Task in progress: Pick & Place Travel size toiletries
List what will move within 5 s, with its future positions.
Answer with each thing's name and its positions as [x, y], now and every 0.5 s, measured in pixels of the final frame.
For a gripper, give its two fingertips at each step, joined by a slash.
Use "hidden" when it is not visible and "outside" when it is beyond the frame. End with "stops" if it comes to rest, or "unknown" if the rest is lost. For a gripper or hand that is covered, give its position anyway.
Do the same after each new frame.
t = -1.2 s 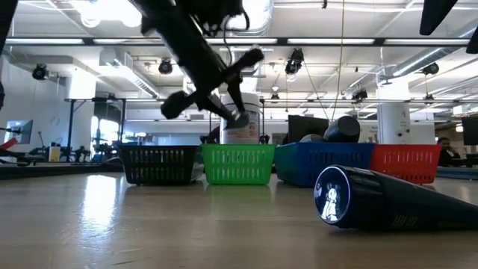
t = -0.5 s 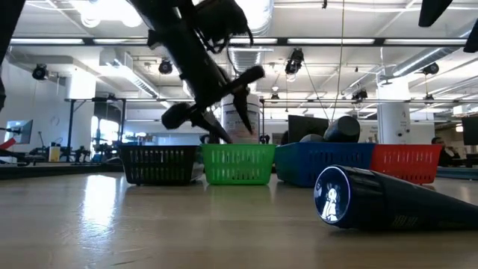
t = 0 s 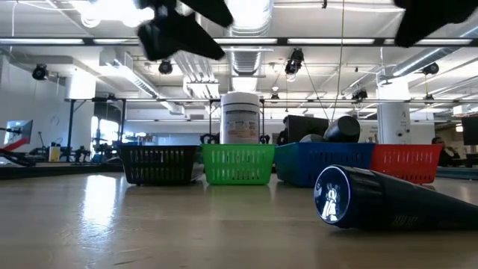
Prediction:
dark blue tube with glossy cap: [397, 200] [397, 200] [395, 203] [395, 203] [317, 111] [283, 135] [249, 159] [236, 169] stops
robot's left gripper: [223, 48]/[231, 15] outside outside outside outside [114, 8]/outside [106, 15]/outside [109, 20]/outside [133, 23]/[133, 2] [124, 49]/[124, 30] [103, 83]/[106, 64]
robot's right gripper: outside/[408, 37] outside/[379, 158] [466, 171]/[366, 163] [421, 231]/[338, 207] [300, 125]/[298, 131] [219, 93]/[226, 98] [220, 131]/[237, 138] [196, 87]/[220, 103] outside/[215, 13] outside outside/[336, 11]

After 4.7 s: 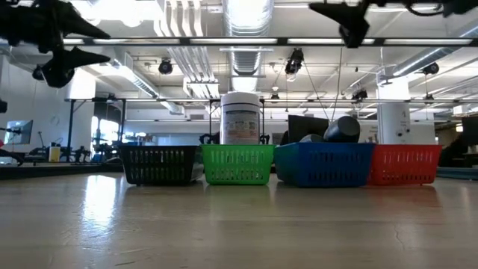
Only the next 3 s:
robot's left gripper: [111, 60]/[111, 40] [101, 95]/[105, 76] [94, 124]/[99, 107] [79, 123]/[77, 102] [80, 123]/[78, 103] [84, 124]/[83, 104] [87, 124]/[86, 106]
robot's right gripper: outside/[305, 3] outside/[351, 31] [381, 91]/[377, 118] [389, 67]/[382, 92] [386, 46]/[377, 76] [374, 53]/[368, 85] [374, 52]/[367, 89]

